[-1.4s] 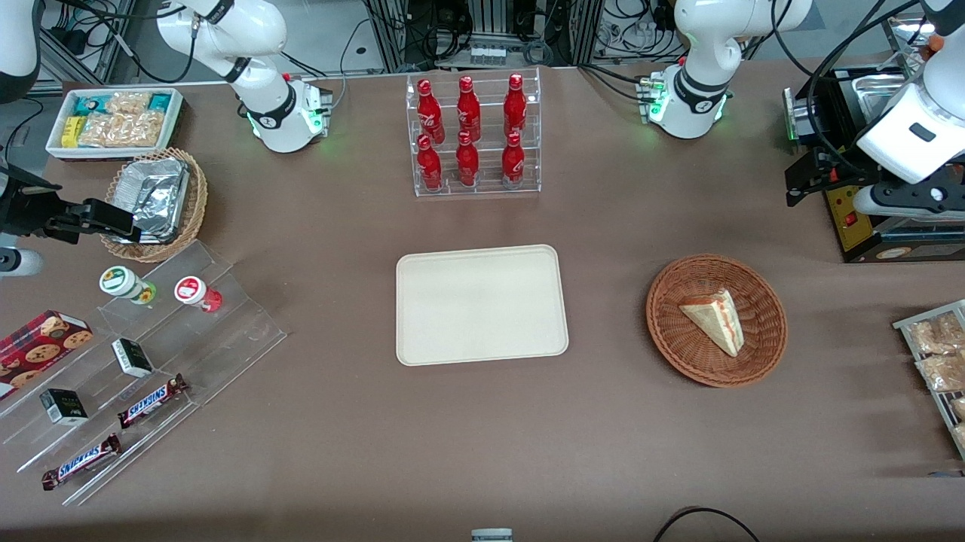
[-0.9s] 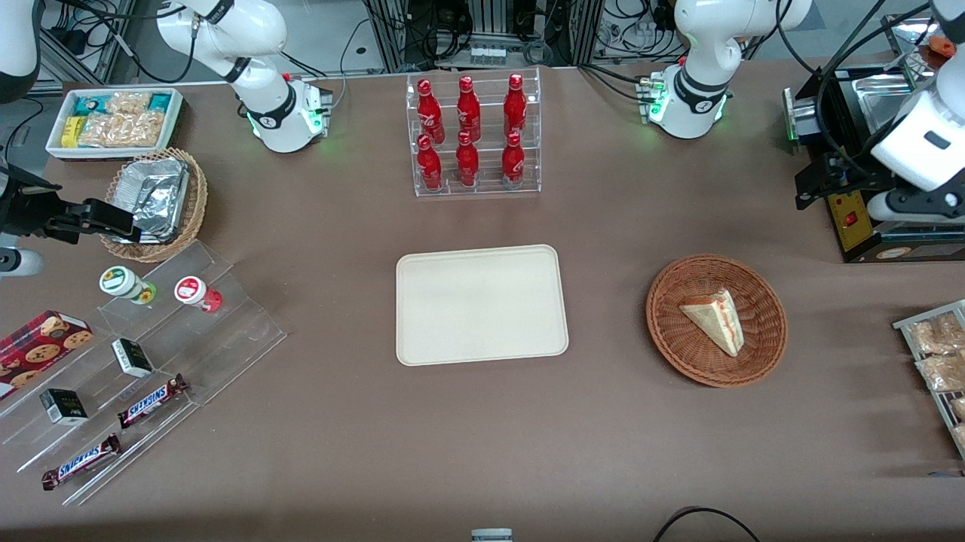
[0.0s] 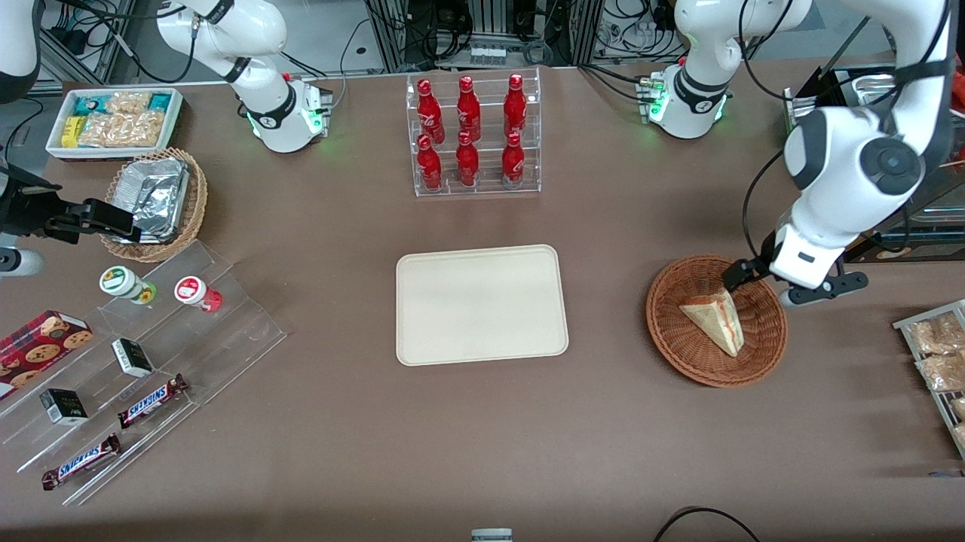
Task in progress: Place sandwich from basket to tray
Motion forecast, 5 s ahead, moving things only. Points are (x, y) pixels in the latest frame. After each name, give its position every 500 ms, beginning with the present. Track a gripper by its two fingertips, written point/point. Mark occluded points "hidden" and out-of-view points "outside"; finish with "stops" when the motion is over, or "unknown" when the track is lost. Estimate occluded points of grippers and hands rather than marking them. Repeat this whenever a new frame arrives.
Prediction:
triangular sandwich: (716, 319) (716, 319) (716, 319) (712, 317) (701, 311) (691, 306) (635, 291) (521, 264) (491, 276) (484, 283) (482, 286)
gripper: (730, 289)/(773, 277) (717, 313)/(750, 291) (708, 317)/(740, 296) (704, 317)/(735, 295) (708, 312)/(722, 302) (710, 307)/(717, 302) (626, 261)/(637, 258) (517, 235)/(527, 234) (484, 253)/(493, 253) (480, 261)/(488, 260) (479, 267)/(488, 267)

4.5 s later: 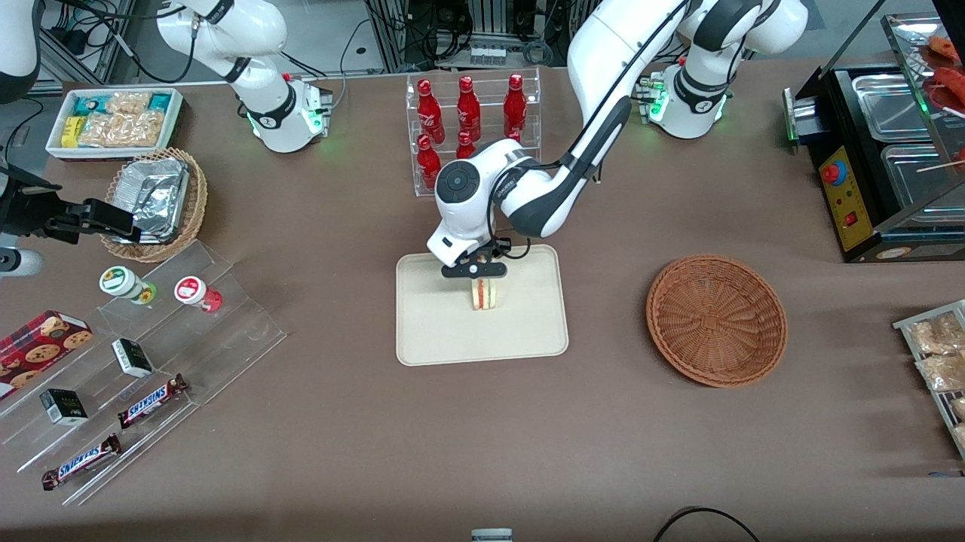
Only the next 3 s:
gripper: (479, 261)/(488, 261) (479, 268)/(488, 267) (476, 273)/(492, 272) (469, 275)/(511, 270) (537, 257)/(586, 245) (646, 232)/(702, 226) (760, 209)/(821, 211)

